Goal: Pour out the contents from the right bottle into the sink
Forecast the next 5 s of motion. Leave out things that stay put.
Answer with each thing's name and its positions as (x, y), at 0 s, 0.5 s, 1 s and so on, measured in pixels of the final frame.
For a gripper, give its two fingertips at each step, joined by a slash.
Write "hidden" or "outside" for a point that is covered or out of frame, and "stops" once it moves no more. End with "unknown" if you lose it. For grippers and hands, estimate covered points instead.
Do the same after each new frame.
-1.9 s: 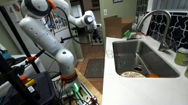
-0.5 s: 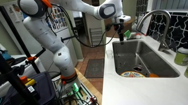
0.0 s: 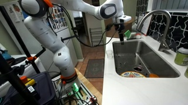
gripper: (123, 45)/(122, 41) (141, 52)/(143, 47) (152, 62)/(158, 56) (157, 64)/(166, 58) (167, 76)/(182, 73) (175, 80)/outside (179, 80)/outside (180, 79)/outside (182, 77)/outside (182, 74)/outside (183, 71)/outside

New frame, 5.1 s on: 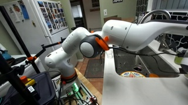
green-labelled soap bottle: hidden hidden hidden hidden (186, 65) (183, 58) (180, 50) (179, 46) (178, 43) (180, 37) (181, 28)
gripper: (183, 71)/outside (183, 69)/outside (182, 69)/outside (182, 68)/outside (177, 67)/outside (176, 66)/(187, 64) (177, 61)/(185, 58) outside outside outside outside

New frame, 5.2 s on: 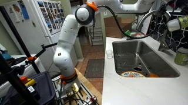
green-labelled soap bottle: (181, 23) (179, 20) (179, 19) (178, 18) (177, 17) (176, 18) (175, 19) (173, 24) (170, 30) (168, 35) (163, 38)
gripper: outside outside outside outside outside outside outside outside outside/(187, 23) (176, 39)/(176, 37) (167, 44)/(170, 41)

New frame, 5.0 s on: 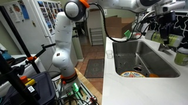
green-labelled soap bottle: (163, 38) (163, 39) (159, 42) (161, 44) (164, 45) (168, 51) (179, 57) (182, 61) (184, 64) hidden hidden
gripper: (167, 44)/(170, 41) (166, 44)/(169, 42) (159, 49)/(164, 47) (159, 54)/(167, 52) (160, 54)/(168, 52) (162, 60)/(171, 59) (171, 66)/(182, 65) (177, 67)/outside (179, 68)/outside (182, 69)/outside (185, 69)/outside

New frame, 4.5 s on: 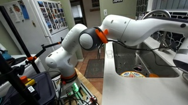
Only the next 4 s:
gripper: (182, 69)/outside (185, 69)/outside (184, 69)/outside (186, 70)/outside (184, 73)/outside (177, 69)/outside (179, 55)/outside (180, 44)/outside (187, 34)/outside

